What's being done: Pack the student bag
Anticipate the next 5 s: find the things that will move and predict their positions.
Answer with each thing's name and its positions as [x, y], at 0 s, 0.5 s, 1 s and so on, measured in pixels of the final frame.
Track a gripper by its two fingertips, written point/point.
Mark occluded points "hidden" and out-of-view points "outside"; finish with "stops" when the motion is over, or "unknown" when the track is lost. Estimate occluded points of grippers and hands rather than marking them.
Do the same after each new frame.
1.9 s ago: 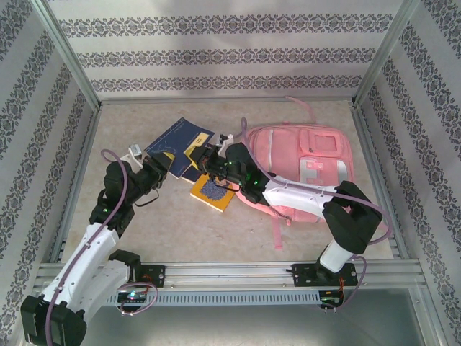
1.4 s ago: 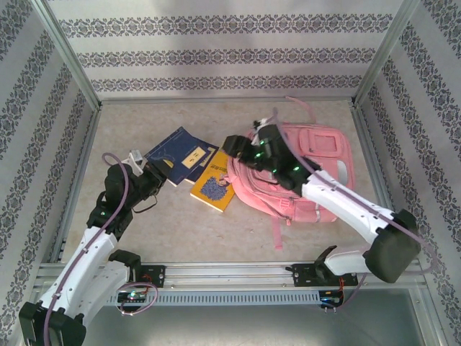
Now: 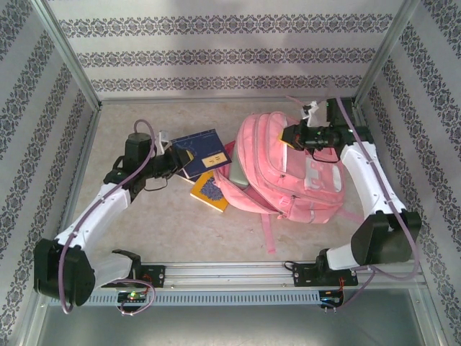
dark blue book: [201, 154] hidden hidden hidden hidden [277, 173] hidden hidden hidden hidden hidden
yellow book: [220, 181] [220, 181] [220, 181] [220, 181] [220, 181] [220, 181] [220, 181] [220, 181] [220, 182] [217, 189] [212, 199]
pink backpack: [282, 169] [279, 170] [276, 171] [276, 173] [276, 176] [300, 172] [318, 177] stops
robot's left gripper: [191, 159]/[192, 158] [230, 165]/[231, 164] [265, 168]/[266, 167] [269, 174]/[282, 167] [231, 166]/[249, 157] [188, 169]/[209, 159] [175, 185]/[196, 173] [172, 209]/[188, 193] [179, 211]/[195, 195] [185, 205]/[201, 189] [182, 208]/[200, 194]
robot's right gripper: [278, 138]/[278, 139] [278, 136]/[278, 137] [277, 134]/[277, 134] [278, 135]/[278, 135] [280, 143]/[281, 144] [314, 138]/[314, 138] [273, 139]/[286, 136] [229, 161]/[241, 159] [232, 160]/[244, 158] [234, 177]/[244, 176] [232, 199]/[243, 199]

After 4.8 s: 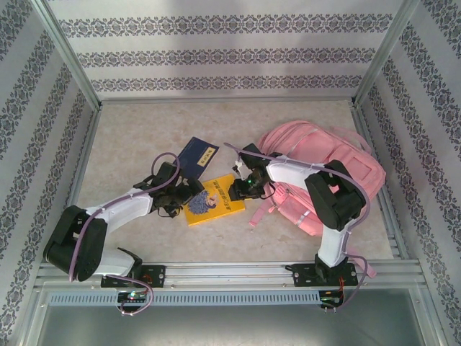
yellow book: [213, 200] [210, 199] [207, 197] [205, 197] [204, 197] [204, 196] [203, 194] [203, 191] [204, 191] stops
robot's left gripper: [183, 207]/[201, 191] [183, 209]/[199, 196] [183, 209]/[198, 198] [183, 209]/[199, 198] [172, 206]/[192, 192] [169, 223]/[187, 206] [174, 225]/[185, 205] [176, 219]/[181, 211] [175, 198]/[175, 197] [173, 190]/[181, 179] [177, 194]/[185, 186]
robot's right gripper: [233, 199]/[243, 198] [232, 198]/[242, 199] [233, 196]/[239, 196] [233, 189]/[233, 189] [233, 196]/[233, 196] [231, 193]/[231, 194] [228, 193]/[228, 193] [227, 196]/[228, 196] [230, 196]/[231, 197] [232, 187]/[242, 191] [228, 186]/[235, 187]

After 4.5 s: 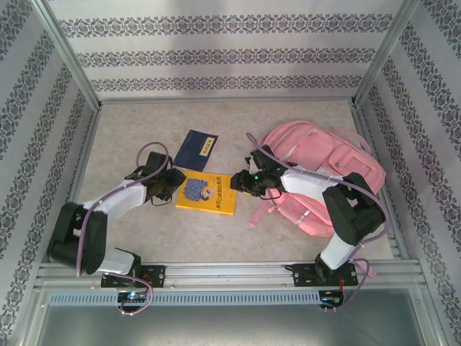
yellow book: [207, 192] [206, 194] [203, 192] [202, 190] [199, 188] [198, 186] [197, 186] [194, 185] [200, 184] [214, 159] [217, 167]
robot's left gripper: [173, 190]/[182, 179] [177, 194]/[185, 186] [176, 194]/[187, 184] [165, 200]/[178, 184] [177, 203]/[185, 186] [180, 190]/[181, 186] [175, 183]/[176, 181] [175, 182]/[176, 180] [171, 187]/[177, 172] [176, 186]/[184, 174] [187, 173]/[188, 167]
robot's right gripper: [232, 187]/[242, 190] [228, 186]/[235, 187] [231, 187]/[231, 187] [226, 183]/[226, 183] [222, 182]/[222, 182] [224, 186]/[224, 187] [216, 191]/[230, 206] [207, 188]/[214, 203] [215, 183]/[216, 185] [235, 158]/[236, 159] [241, 164]/[241, 164]

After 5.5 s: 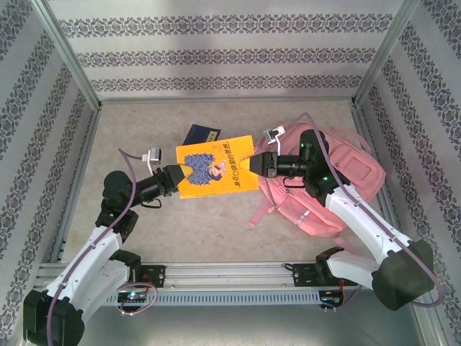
yellow book: [218, 167] [207, 171] [203, 174] [198, 176] [190, 171] [198, 168] [216, 166] hidden hidden [251, 172] [259, 168]
pink backpack: [318, 177] [318, 177] [318, 177] [314, 176] [289, 172] [273, 169] [268, 168] [265, 168] [265, 168] [263, 169] [274, 168]
robot's left gripper: [193, 172]/[193, 170] [187, 175]/[188, 174] [181, 179]/[183, 179] [181, 180]/[183, 179] [175, 176]/[177, 175] [178, 170]/[180, 169] [197, 166]/[198, 164] [232, 162]/[233, 161] [255, 165]/[261, 159] [226, 153]/[237, 144] [195, 147]/[211, 137]
robot's right gripper: [241, 164]/[242, 164] [257, 151]/[271, 154] [292, 146]/[302, 154] [290, 139]/[293, 141] [270, 137]/[271, 137] [268, 135]/[268, 135] [264, 133]/[265, 133] [261, 133]/[261, 133] [260, 132]/[260, 132] [268, 134]/[268, 134] [283, 137]/[284, 137]

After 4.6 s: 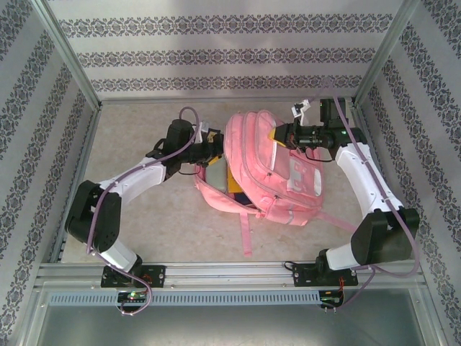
dark blue book: [253, 185] [262, 181] hidden hidden hidden hidden hidden hidden hidden hidden hidden
yellow book: [251, 172] [261, 167] hidden hidden hidden hidden hidden hidden hidden hidden hidden
dark blue book: [198, 146] [198, 146] [198, 146] [198, 146] [198, 146] [196, 151] [188, 176] [183, 193] [181, 193] stops
pink backpack: [263, 169] [277, 168] [279, 174] stops
robot's left gripper: [221, 155]/[233, 146] [189, 142]/[206, 132] [180, 138]/[198, 129] [182, 141]/[197, 135] [195, 141]/[200, 139] [198, 152]/[199, 152] [189, 183]/[189, 182] [162, 185]/[174, 175] [158, 194]/[170, 184] [161, 197]/[171, 187] [161, 197]/[171, 189]
robot's right gripper: [270, 137]/[270, 137] [287, 136]/[288, 136] [263, 121]/[275, 119] [205, 149]/[208, 149] [217, 143]/[217, 144] [223, 144]/[225, 144] [215, 153]/[219, 153] [202, 183]/[211, 184] [199, 187]/[208, 190] [195, 186]/[200, 188] [191, 186]/[197, 187]

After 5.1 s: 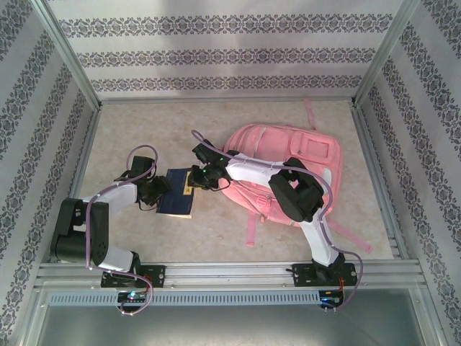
dark blue book: [177, 193] [184, 190] [190, 187] [196, 184] [197, 179] [195, 175] [189, 171] [192, 172] [200, 175] [207, 174] [211, 163]
robot's left gripper: [161, 197]/[171, 189] [161, 197]/[173, 187] [162, 201]/[175, 190] [179, 195]/[189, 182] [190, 186]/[194, 176] [190, 175]/[191, 174] [178, 167]/[179, 166] [183, 167]/[184, 167] [203, 170]/[203, 171] [201, 176]/[202, 178] [202, 170]/[205, 179]
robot's right gripper: [191, 185]/[195, 186] [192, 184]/[193, 184] [197, 175]/[197, 175] [205, 171]/[205, 171] [210, 168]/[211, 168] [215, 167]/[218, 170] [201, 167]/[212, 173] [227, 148]/[238, 142] [219, 161]/[223, 142] [220, 167]/[219, 162] [226, 165]/[226, 163]

